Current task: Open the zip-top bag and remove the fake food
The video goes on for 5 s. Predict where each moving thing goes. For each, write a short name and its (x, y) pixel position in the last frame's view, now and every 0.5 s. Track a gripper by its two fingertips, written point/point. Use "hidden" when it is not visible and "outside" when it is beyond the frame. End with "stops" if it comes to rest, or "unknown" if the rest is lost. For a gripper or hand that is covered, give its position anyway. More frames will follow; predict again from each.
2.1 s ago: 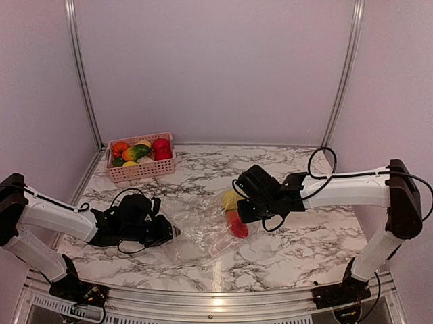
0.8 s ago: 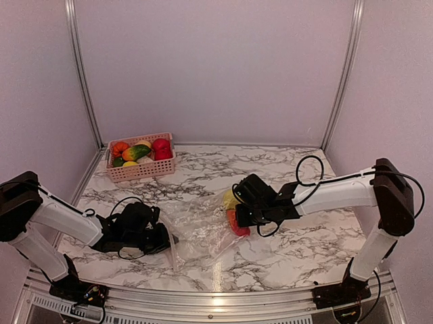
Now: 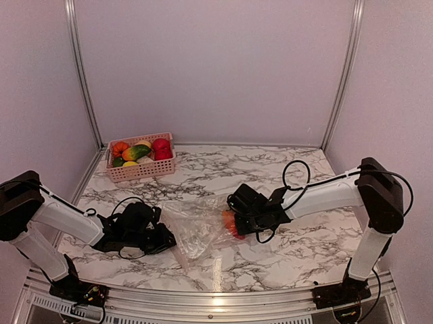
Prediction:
red-orange fake mango: (233, 225) (224, 227) (216, 227) (223, 227) (226, 227) (221, 229) (215, 232) (211, 233) (211, 233) (212, 234) (204, 238)
robot's left gripper: (176, 242)/(179, 241) (178, 238)/(182, 236) (177, 238)/(181, 236) (178, 240)/(182, 239) (180, 242)/(184, 240) (181, 244)/(185, 242) (185, 243)/(189, 241) (183, 243)/(188, 241) (180, 243)/(185, 241) (181, 241)/(185, 239) (183, 240)/(188, 237)
robot's right gripper: (244, 224)/(245, 224) (235, 228)/(250, 224) (228, 232)/(249, 225) (230, 215)/(242, 212) (231, 218)/(234, 218) (229, 223)/(234, 223) (225, 229)/(232, 228) (219, 230)/(227, 229) (221, 223)/(231, 222) (218, 225)/(225, 224) (214, 232)/(223, 231)

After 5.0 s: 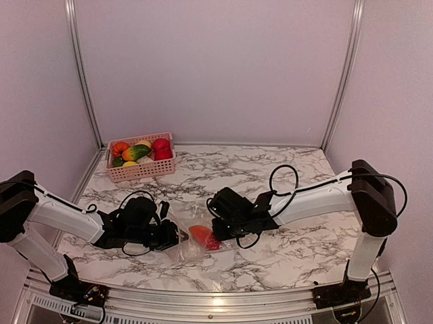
red-orange fake mango: (204, 238) (201, 241) (200, 242) (201, 242) (202, 242) (204, 242) (203, 242) (200, 244) (196, 245) (190, 246) (190, 247)
yellow fake pear: hidden (236, 205) (235, 207) (234, 207) (234, 206) (234, 206) (235, 207) (236, 209) (237, 212) stops
robot's left gripper: (182, 240)/(188, 237) (181, 241)/(190, 236) (180, 243)/(191, 237) (180, 243)/(191, 237) (180, 243)/(191, 237) (183, 243)/(195, 236) (190, 241)/(201, 234) (189, 243)/(201, 236) (189, 241)/(198, 236) (182, 241)/(190, 237) (178, 242)/(190, 237)
robot's right gripper: (215, 231)/(223, 230) (210, 236)/(224, 232) (208, 235)/(220, 231) (204, 228)/(217, 224) (202, 234)/(208, 232) (205, 233)/(205, 233) (211, 235)/(211, 235) (208, 239)/(211, 238) (206, 240)/(213, 238) (201, 241)/(213, 238) (203, 242)/(217, 238)

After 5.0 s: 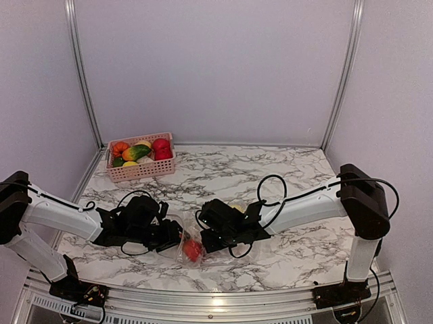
red-orange fake mango: (190, 247) (190, 246) (187, 244) (180, 236) (171, 223) (163, 208) (151, 168) (148, 149) (150, 146) (151, 145) (150, 151)
robot's left gripper: (178, 242)/(189, 237) (180, 242)/(188, 238) (178, 237)/(185, 233) (166, 231)/(172, 228) (157, 216)/(163, 213) (149, 198)/(155, 196) (136, 161)/(142, 158) (136, 140)/(141, 136) (144, 133)/(149, 131) (142, 136)/(148, 134) (140, 140)/(153, 138)
robot's right gripper: (204, 242)/(217, 238) (206, 243)/(217, 239) (208, 242)/(220, 239) (213, 241)/(225, 237) (212, 238)/(226, 234) (203, 224)/(228, 218) (208, 210)/(236, 204) (222, 208)/(250, 203) (228, 207)/(257, 203) (230, 208)/(259, 203) (232, 209)/(261, 204)

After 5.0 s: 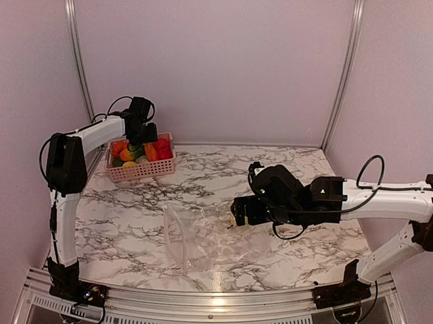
robot's left gripper: (140, 140)/(153, 138) (135, 133)/(155, 128) (137, 176)/(154, 165) (149, 201)/(160, 193) (162, 222)/(166, 219) (173, 231)/(176, 229) (179, 239)/(182, 237) (179, 242)/(182, 240) stops
robot's right gripper: (232, 209)/(261, 204) (233, 211)/(262, 206) (242, 206)/(271, 202) (243, 205)/(271, 202) (241, 208)/(268, 204) (241, 204)/(267, 201) (242, 203)/(265, 203) (243, 204)/(264, 206) (246, 203)/(254, 204) (247, 200)/(247, 200) (246, 188)/(246, 188)

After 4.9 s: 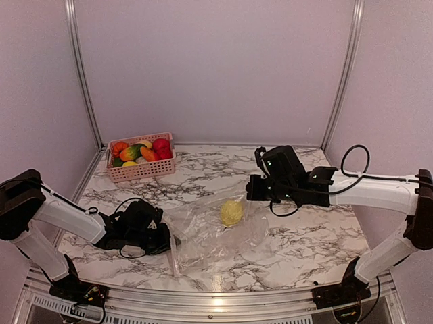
yellow fake pear: (231, 213) (229, 217) (222, 222) (217, 226) (220, 232) (220, 232) (221, 232) (218, 232) (210, 233) (202, 233) (195, 229)
robot's left gripper: (177, 244)/(180, 242) (179, 243)/(182, 241) (179, 245)/(183, 242) (180, 244)/(186, 241) (181, 244)/(186, 240) (181, 244)/(186, 240) (180, 244)/(186, 240) (181, 243)/(187, 240) (182, 241)/(190, 236) (183, 242)/(194, 235) (184, 242)/(197, 234)
robot's right gripper: (246, 188)/(246, 188) (247, 184)/(247, 184) (245, 180)/(245, 180) (240, 183)/(240, 183) (246, 198)/(256, 197) (238, 199)/(251, 197) (225, 214)/(232, 213) (229, 222)/(236, 220) (223, 226)/(235, 224) (213, 231)/(232, 226) (206, 234)/(230, 225)

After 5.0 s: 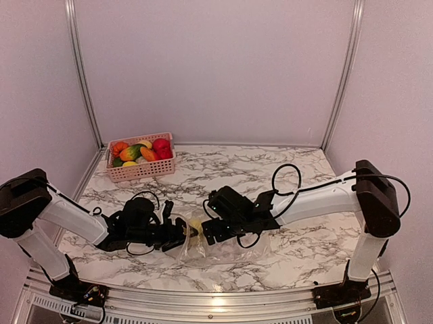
yellow fake pear: (194, 229) (197, 225) (197, 225) (196, 227) (192, 230) (190, 234) (187, 236) (182, 239) (179, 241) (177, 243) (173, 244)
robot's left gripper: (185, 241)/(198, 233) (187, 237)/(201, 229) (186, 238)/(201, 230) (186, 238)/(201, 230) (185, 238)/(201, 230) (185, 237)/(199, 231) (182, 237)/(195, 232) (177, 240)/(191, 235) (173, 241)/(190, 236) (170, 240)/(189, 236) (168, 241)/(185, 238)
robot's right gripper: (205, 234)/(229, 225) (210, 227)/(228, 221) (203, 206)/(213, 205) (200, 214)/(208, 212) (196, 217)/(208, 214) (195, 220)/(204, 217) (203, 223)/(213, 221) (206, 223)/(216, 222) (207, 223)/(218, 221) (214, 222)/(224, 220) (215, 222)/(226, 220)

